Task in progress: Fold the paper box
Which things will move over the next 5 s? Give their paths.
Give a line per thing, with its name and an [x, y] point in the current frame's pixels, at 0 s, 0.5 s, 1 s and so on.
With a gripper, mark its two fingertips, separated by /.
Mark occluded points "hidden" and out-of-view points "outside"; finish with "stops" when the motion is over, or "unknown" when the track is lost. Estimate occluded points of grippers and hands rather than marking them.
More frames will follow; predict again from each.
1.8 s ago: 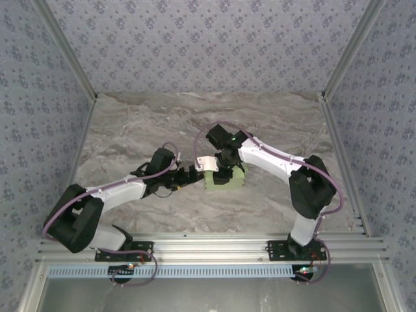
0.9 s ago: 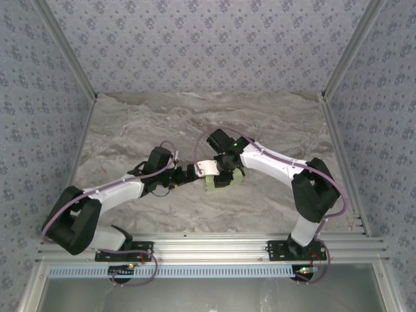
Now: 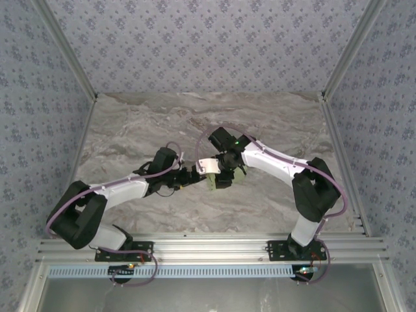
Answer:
robot's left gripper: [191, 182]/[206, 176] [183, 172]/[198, 169] [191, 167]/[209, 169] [200, 169]/[215, 173] [206, 169]/[216, 172] [207, 170]/[214, 172] [207, 169]/[212, 170] [210, 169]/[218, 170] [202, 168]/[218, 170] [208, 168]/[215, 168] [207, 169]/[215, 170]
robot's right gripper: [217, 185]/[214, 170] [214, 180]/[213, 166] [233, 150]/[243, 140] [248, 164]/[256, 164] [246, 169]/[253, 168] [246, 168]/[250, 168] [248, 169]/[249, 168] stops

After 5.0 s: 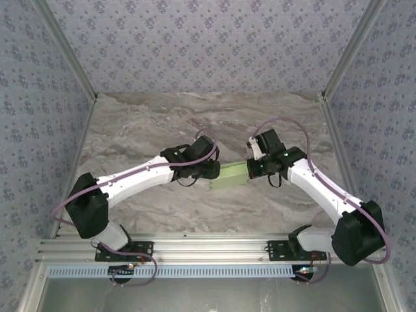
light green paper box: [229, 175] [231, 175] [231, 175] [232, 176] [231, 176] [229, 176] [230, 177] [230, 176] [226, 175] [221, 172] [220, 170]
robot's left gripper: [207, 169]/[215, 170] [210, 171]/[210, 171] [211, 171]/[211, 171] [212, 171]/[213, 171] [212, 171]/[212, 171] [211, 170]/[212, 170] [211, 171]/[211, 171] [209, 171]/[209, 171] [204, 169]/[204, 169] [198, 166]/[198, 166] [196, 167]/[199, 167]
robot's right gripper: [251, 169]/[251, 168] [252, 169]/[252, 169] [251, 170]/[251, 170] [252, 170]/[252, 170] [252, 171]/[252, 171] [251, 171]/[251, 171] [251, 172]/[251, 172] [249, 174]/[255, 173] [248, 165]/[260, 172] [241, 150]/[245, 169] [234, 156]/[235, 170]

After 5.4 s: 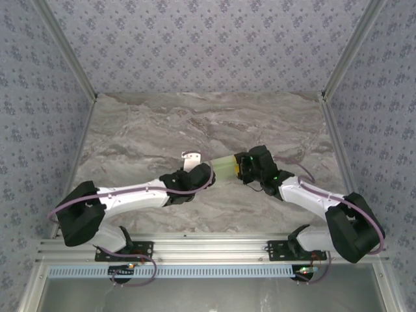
robot's left gripper: [191, 170]/[202, 170] [183, 166]/[204, 164] [183, 178]/[202, 176] [189, 171]/[207, 170] [187, 170]/[205, 167] [186, 169]/[203, 167] [186, 169]/[203, 166] [186, 168]/[203, 166] [189, 167]/[204, 166] [186, 173]/[202, 175] [162, 165]/[182, 165]
robot's right gripper: [235, 158]/[235, 167] [234, 159]/[235, 165] [234, 159]/[235, 165] [235, 159]/[236, 165] [234, 159]/[235, 165] [234, 159]/[236, 166] [239, 153]/[241, 162] [235, 160]/[237, 168] [224, 151]/[230, 174] [223, 164]/[227, 180] [221, 170]/[227, 192]

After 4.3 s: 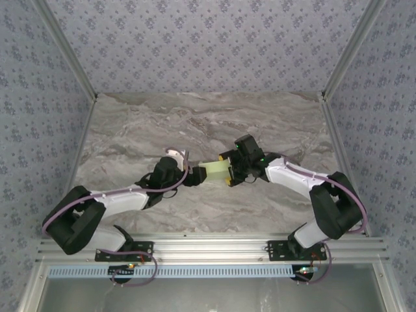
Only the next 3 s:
robot's left gripper: [189, 169]/[205, 170] [178, 168]/[195, 171] [147, 160]/[169, 157] [126, 144]/[153, 146] [127, 158]/[149, 160] [122, 152]/[143, 152] [121, 150]/[142, 149]
robot's right gripper: [221, 161]/[226, 178] [220, 165]/[224, 181] [238, 162]/[252, 180] [272, 140]/[300, 137] [285, 157]/[309, 160] [278, 151]/[300, 152] [281, 149]/[303, 151]

